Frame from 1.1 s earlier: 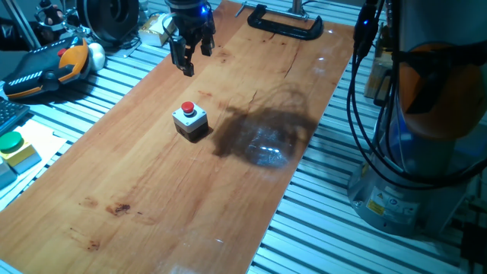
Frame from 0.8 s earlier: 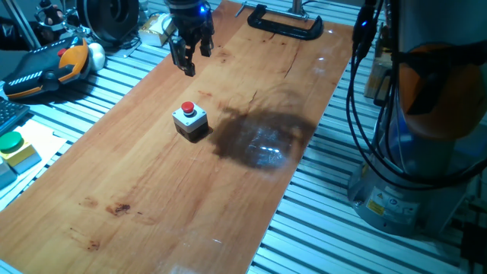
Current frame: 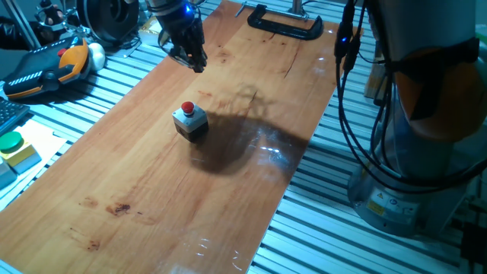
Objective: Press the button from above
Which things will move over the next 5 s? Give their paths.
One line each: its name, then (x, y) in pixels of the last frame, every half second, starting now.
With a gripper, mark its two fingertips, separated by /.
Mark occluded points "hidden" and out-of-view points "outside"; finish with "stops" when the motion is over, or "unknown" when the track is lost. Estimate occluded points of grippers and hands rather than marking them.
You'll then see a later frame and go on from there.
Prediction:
gripper: (200, 70)/(202, 65) (201, 67)/(201, 67) (200, 67)/(200, 67) (200, 67)/(200, 67) (196, 72)/(196, 72) (191, 81)/(191, 81) (190, 95)/(190, 95) (187, 101)/(187, 101) (187, 105)/(187, 105) (187, 103)/(187, 103) (187, 87)/(187, 87)

